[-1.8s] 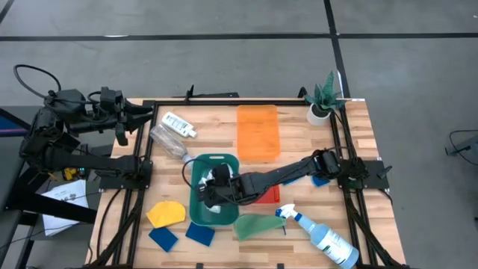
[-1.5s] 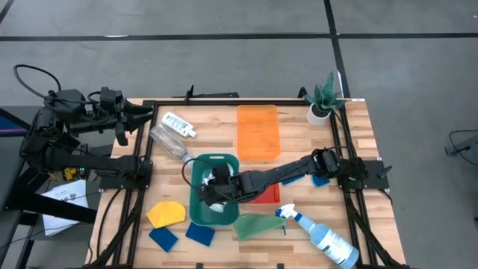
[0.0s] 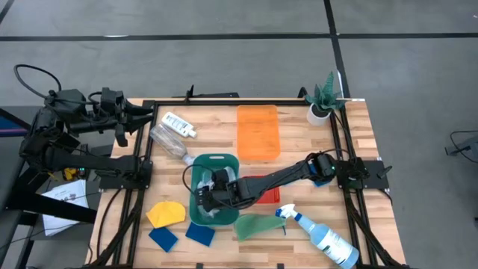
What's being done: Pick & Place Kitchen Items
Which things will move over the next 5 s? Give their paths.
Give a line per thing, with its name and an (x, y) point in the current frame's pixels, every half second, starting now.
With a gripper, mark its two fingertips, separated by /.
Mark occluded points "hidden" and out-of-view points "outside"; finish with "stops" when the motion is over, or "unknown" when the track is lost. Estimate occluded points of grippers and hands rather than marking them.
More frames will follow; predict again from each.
robot's left gripper: (156, 111)/(157, 117) (156, 111)/(157, 117) (156, 111)/(157, 117) (156, 111)/(157, 117) (156, 113)/(157, 118) (156, 112)/(157, 118) (156, 112)/(157, 118) (156, 113)/(157, 118) (177, 151)/(176, 154) (210, 190)/(210, 191) (212, 189)/(212, 189)
robot's right gripper: (202, 190)/(212, 188) (201, 195)/(211, 193) (205, 186)/(217, 183) (202, 174)/(214, 171) (216, 173)/(227, 172) (216, 176)/(216, 176) (204, 177)/(204, 177) (214, 179)/(214, 179) (241, 177)/(241, 177) (271, 175)/(271, 175) (278, 181)/(278, 181)

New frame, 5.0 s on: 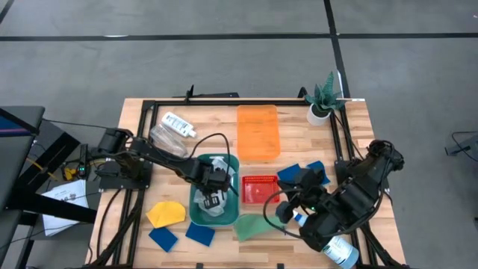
robot's left gripper: (212, 189)/(212, 189) (215, 190)/(215, 190) (215, 182)/(215, 182) (203, 176)/(203, 176) (194, 165)/(194, 165) (192, 159)/(192, 159) (192, 156)/(192, 156) (193, 134)/(193, 134) (202, 118)/(202, 118) (210, 121)/(210, 121) (208, 119)/(208, 119)
robot's right gripper: (278, 181)/(278, 181) (277, 179)/(277, 179) (277, 176)/(277, 176) (277, 175)/(277, 175) (280, 171)/(280, 171) (292, 145)/(292, 145) (290, 155)/(290, 155) (309, 182)/(309, 182) (312, 183)/(313, 183) (314, 186)/(321, 185) (314, 187)/(321, 186)

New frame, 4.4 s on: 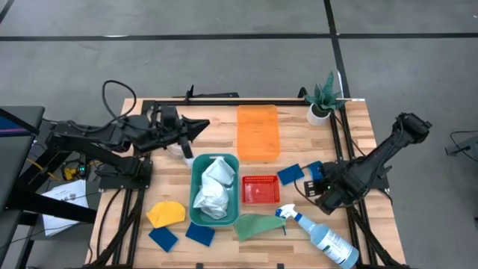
blue scouring pad: (318, 173) (318, 173) (318, 173) (318, 173) (317, 174) (313, 176) (301, 172) (269, 170) (254, 170) (252, 191) (236, 199)
robot's left gripper: (210, 121)/(210, 121) (209, 120)/(209, 120) (208, 119)/(208, 119) (208, 119)/(208, 119) (208, 119)/(208, 119) (208, 120)/(208, 120) (215, 134)/(215, 134) (232, 157)/(235, 158) (237, 167)/(240, 168) (229, 162)/(231, 166) (231, 175)/(233, 179)
robot's right gripper: (314, 186)/(321, 185) (314, 186)/(321, 186) (311, 187)/(318, 185) (312, 184)/(318, 182) (315, 184)/(318, 183) (312, 190)/(312, 190) (307, 185)/(307, 185) (276, 181)/(276, 181) (261, 180)/(261, 180) (262, 196)/(262, 196) (248, 202)/(248, 202)

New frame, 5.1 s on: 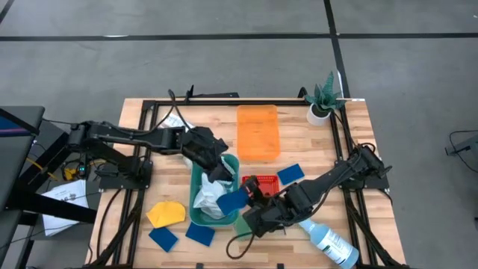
blue scouring pad: (233, 201) (230, 191) (229, 189) (229, 188) (236, 187) (250, 188) (263, 186) (265, 181) (262, 185) (260, 188) (259, 191)
robot's left gripper: (231, 178)/(233, 182) (227, 183)/(229, 187) (228, 184)/(229, 185) (228, 185)/(228, 185) (229, 182)/(229, 182) (231, 189)/(231, 189) (265, 179)/(265, 179) (265, 180)/(265, 180) (262, 181)/(262, 181) (261, 186)/(261, 186) (260, 188)/(260, 188)
robot's right gripper: (246, 201)/(246, 201) (243, 189)/(243, 189) (242, 189)/(242, 189) (241, 193)/(241, 189) (264, 200)/(269, 192) (287, 213)/(295, 208) (298, 220)/(305, 215) (304, 227)/(311, 221) stops

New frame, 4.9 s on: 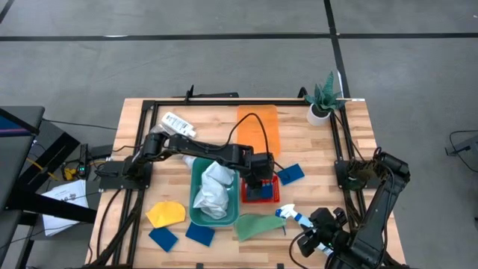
robot's left gripper: (260, 188)/(260, 188) (259, 189)/(259, 189) (260, 189)/(260, 190) (261, 187)/(261, 191) (261, 185)/(262, 190) (267, 181)/(267, 185) (265, 167)/(265, 172) (242, 147)/(241, 153) (209, 148)/(210, 153) (194, 155)/(196, 160) (187, 144)/(189, 149)
robot's right gripper: (302, 224)/(309, 219) (302, 225)/(309, 219) (302, 225)/(309, 219) (302, 225)/(309, 219) (302, 225)/(309, 219) (301, 224)/(308, 219) (292, 209)/(299, 203) (292, 183)/(299, 178) (294, 173)/(299, 165) (292, 164)/(298, 156) (290, 157)/(296, 151)

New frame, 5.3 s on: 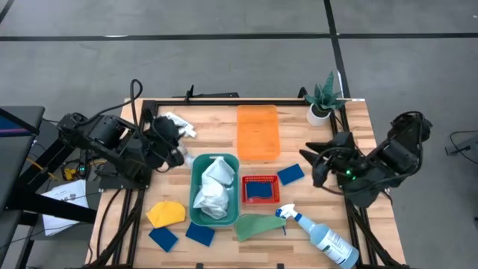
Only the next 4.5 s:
robot's left gripper: (183, 125)/(185, 130) (174, 104)/(178, 108) (180, 108)/(182, 111) (200, 121)/(202, 124) (181, 81)/(189, 86) (191, 93)/(198, 96) (192, 116)/(199, 119) (200, 120)/(198, 128) (196, 128)/(194, 135) (194, 135)/(192, 142)
robot's right gripper: (300, 149)/(306, 143) (318, 136)/(322, 130) (340, 109)/(343, 103) (342, 115)/(344, 108) (340, 105)/(344, 100) (337, 104)/(341, 100) (336, 106)/(341, 101) (335, 109)/(340, 104) stops

